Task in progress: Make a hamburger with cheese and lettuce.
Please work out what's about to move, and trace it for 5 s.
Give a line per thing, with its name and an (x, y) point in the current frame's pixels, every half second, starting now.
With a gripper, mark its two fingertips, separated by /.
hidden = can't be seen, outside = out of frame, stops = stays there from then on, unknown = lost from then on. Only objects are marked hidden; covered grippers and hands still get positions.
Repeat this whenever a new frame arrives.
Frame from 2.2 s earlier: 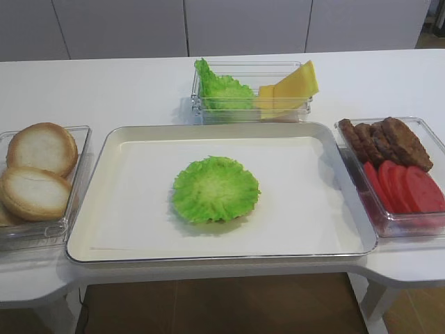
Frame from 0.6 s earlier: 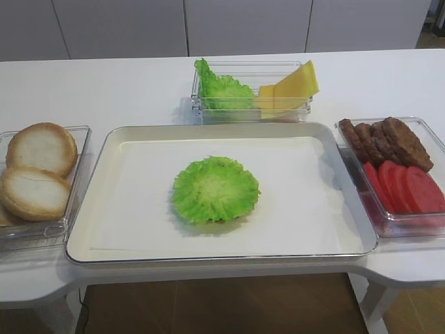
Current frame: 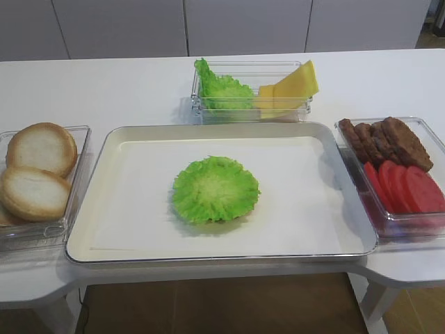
red tomato slice: (378, 189) (378, 189) (378, 189) (378, 189) (378, 189) (378, 189) (379, 189) (380, 190) (380, 186) (381, 172) (369, 135)
robot's right gripper: outside outside (396, 126)/(434, 128) (358, 167)/(395, 160) (360, 179)/(387, 172) (360, 181)/(384, 173) (363, 181)/(381, 176) (369, 179)/(375, 177) (371, 175)/(376, 174) (374, 152)/(379, 150) (375, 106)/(381, 104)

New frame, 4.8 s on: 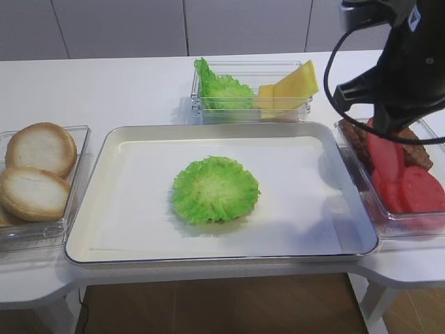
red tomato slice: (385, 150) (352, 119) (277, 129) (265, 142) (253, 155) (248, 162) (247, 165) (243, 170) (230, 181) (220, 189) (220, 189)
robot's right gripper: (382, 127)/(387, 126) (346, 94)/(352, 92) (263, 109)/(267, 106) (235, 129)/(239, 126) (233, 140)/(237, 137) (231, 143)/(235, 140) (229, 150)/(233, 147) (225, 152)/(230, 148) (213, 156)/(223, 149) (203, 160)/(226, 145) (208, 151)/(232, 137)

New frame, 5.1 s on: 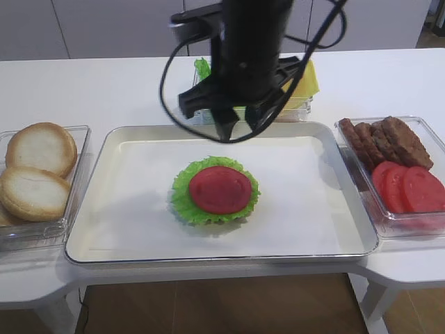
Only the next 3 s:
robot's right gripper: (228, 134)/(252, 125) (361, 84)/(394, 82) outside outside outside stops

